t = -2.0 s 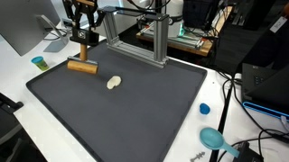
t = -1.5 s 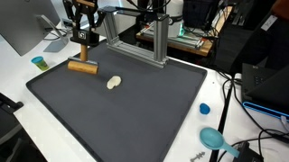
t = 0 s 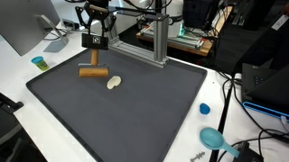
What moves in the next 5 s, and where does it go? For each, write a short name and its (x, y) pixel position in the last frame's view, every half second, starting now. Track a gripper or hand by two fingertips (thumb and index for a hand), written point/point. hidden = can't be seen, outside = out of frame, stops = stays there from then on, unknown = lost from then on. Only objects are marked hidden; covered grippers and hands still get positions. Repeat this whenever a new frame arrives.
wooden roller with black grip block: (94, 57) (99, 56) (106, 55) (109, 56) (112, 57) (112, 58) (114, 55) (112, 60) (112, 67) (112, 70) (109, 70)
gripper: (90, 40)/(101, 41) (95, 40)/(106, 41) (102, 41)/(111, 40) (104, 43)/(112, 42) (108, 45)/(116, 43) (108, 45)/(116, 43) (110, 43)/(118, 41) (107, 44)/(117, 43) (108, 57)/(117, 55) (108, 61)/(117, 58) (107, 61)/(116, 59)

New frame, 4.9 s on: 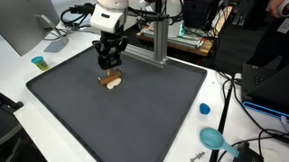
wooden roller with black grip block: (110, 70) (108, 69) (108, 66) (112, 70) (118, 73) (126, 74) (121, 60) (116, 54) (113, 58) (109, 65) (111, 69)
bystander's hand: (277, 13)/(278, 18) (283, 11)/(284, 16) (285, 9)/(285, 14) (286, 10)/(285, 14) outside outside outside outside outside outside outside
gripper: (107, 61)/(116, 59) (105, 60)/(114, 58) (103, 54)/(112, 53) (110, 62)/(119, 59) (116, 64)/(124, 60) (126, 67)/(133, 63) (114, 44)/(124, 42) (107, 39)/(118, 37) (104, 45)/(115, 43) (99, 54)/(110, 52) (102, 59)/(112, 57)

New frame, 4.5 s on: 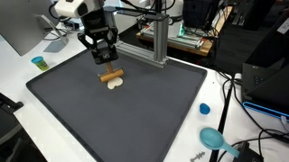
wooden roller with black grip block: (108, 66) (111, 69) (115, 72) (117, 72) (120, 54) (122, 36) (126, 24) (134, 26) (137, 27) (135, 24) (139, 17)
gripper: (100, 55)/(110, 52) (103, 60)/(112, 57) (109, 65)/(119, 62) (109, 65)/(120, 62) (94, 22)/(108, 22) outside (119, 3)/(131, 4) (132, 3)/(142, 5) (130, 10)/(139, 11) (128, 8)/(135, 9) outside

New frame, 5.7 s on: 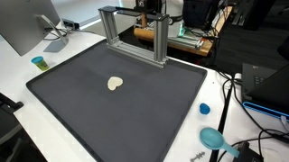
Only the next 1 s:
gripper: (139, 2)/(147, 3) (140, 4)/(150, 5) outside/(154, 1)

